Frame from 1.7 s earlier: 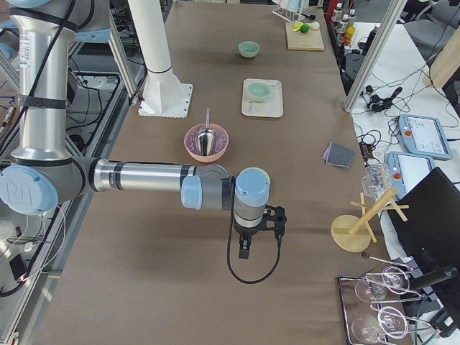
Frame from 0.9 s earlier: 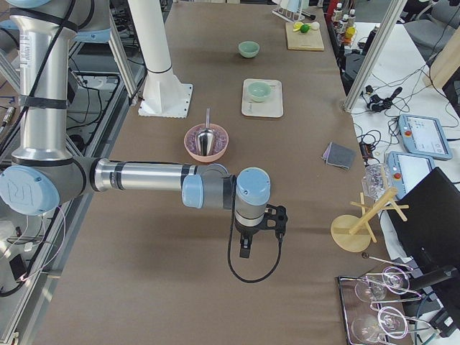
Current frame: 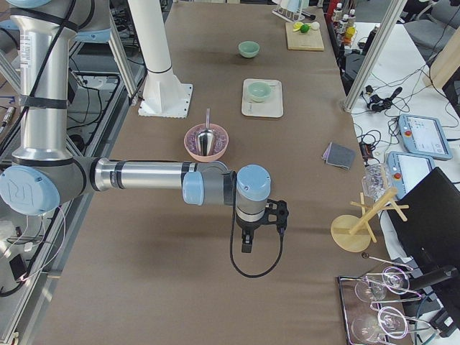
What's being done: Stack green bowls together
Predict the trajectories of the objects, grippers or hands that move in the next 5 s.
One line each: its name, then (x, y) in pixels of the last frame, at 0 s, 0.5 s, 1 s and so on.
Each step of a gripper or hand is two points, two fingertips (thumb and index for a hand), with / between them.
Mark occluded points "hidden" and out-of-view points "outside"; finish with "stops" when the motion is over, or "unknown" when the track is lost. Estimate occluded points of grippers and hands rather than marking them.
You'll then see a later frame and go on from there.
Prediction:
light green bowl: hidden hidden (252, 182) (252, 182) (252, 182) (252, 182) (252, 182) (257, 175) (263, 167) (268, 158) (275, 137)
robot's left gripper: outside outside (263, 4)/(263, 11) (264, 11)/(264, 18) (265, 18)/(265, 25) (265, 19)/(264, 26) (264, 20)/(264, 27) (264, 22)/(264, 28) (263, 24)/(263, 31) (259, 31)/(257, 37) (255, 35)/(254, 41)
robot's right gripper: (248, 221)/(247, 247) (254, 198)/(254, 222) (266, 181)/(268, 201) (266, 182)/(268, 201) (262, 184)/(264, 202) (258, 186)/(260, 202) (256, 188)/(258, 201) (256, 194)/(257, 200) (257, 191)/(257, 192) (271, 169)/(271, 170) (279, 145)/(279, 146)

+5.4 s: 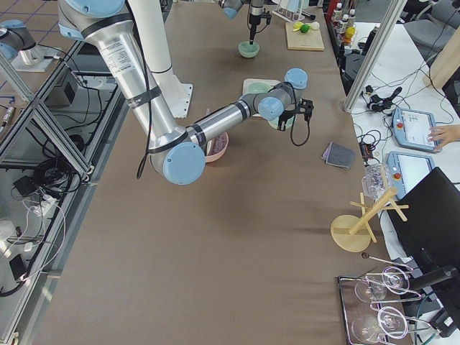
light green bowl: (280, 119) (280, 107) (279, 97) (275, 90) (270, 87) (265, 84) (262, 86) stops
light green bowl: (249, 49) (249, 49) (249, 50) (250, 51) (252, 51) (253, 52) (254, 51) (254, 51) (255, 51) (256, 52) (258, 63)
human hand: (434, 150)/(428, 140) (444, 138)/(442, 133) outside outside outside (441, 170)/(438, 165) (442, 172)/(436, 165) (442, 173)/(435, 165) outside outside outside
robot's left gripper: (251, 40)/(249, 45) (248, 43)/(248, 46) (248, 46)/(248, 46) (250, 48)/(250, 48) (253, 48)/(252, 48) (253, 48)/(253, 48) (253, 48)/(253, 48) (253, 47)/(253, 48) (253, 47)/(253, 48) (253, 48)/(253, 48) (259, 56)/(259, 57)
robot's right gripper: (279, 129)/(279, 129) (277, 117)/(277, 117) (274, 108)/(274, 108) (270, 97)/(270, 98) (265, 91)/(265, 92) (263, 90)/(262, 91) (260, 90)/(260, 91) (258, 91)/(257, 92) (256, 90)/(255, 93) (259, 82)/(254, 94) (270, 92)/(265, 107)

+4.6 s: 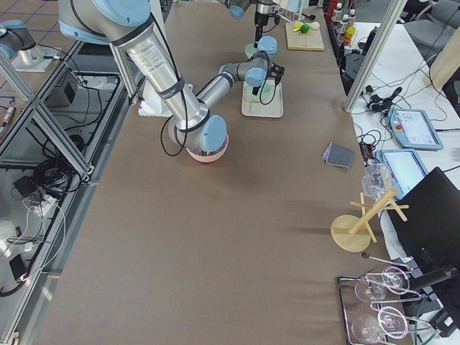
light green bowl: (256, 52) (259, 64) (261, 74) (260, 79) (259, 83) stops
robot's left gripper: (254, 48)/(254, 48) (259, 59)/(259, 59) (256, 71)/(256, 72) (255, 75)/(255, 75) (256, 78)/(256, 78) (257, 78)/(257, 78) (258, 76)/(259, 80) (260, 65)/(263, 70) (257, 40)/(257, 45) (256, 14)/(253, 20) (256, 0)/(251, 7)
robot's right gripper: (260, 82)/(255, 95) (272, 95)/(267, 111) (279, 117)/(275, 134) (279, 132)/(277, 149) (279, 134)/(277, 151) (279, 134)/(276, 151) (279, 133)/(276, 151) (281, 135)/(279, 153) (283, 157)/(283, 177) (278, 184)/(282, 205) (272, 201)/(277, 224)

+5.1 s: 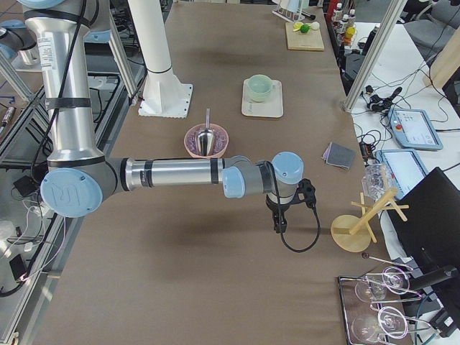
robot's left gripper: outside/(250, 4) outside stops
robot's right gripper: (272, 204)/(277, 228) (271, 209)/(276, 232) (270, 214)/(275, 238) (269, 215)/(274, 239) (268, 215)/(273, 238) (268, 215)/(272, 239) stops

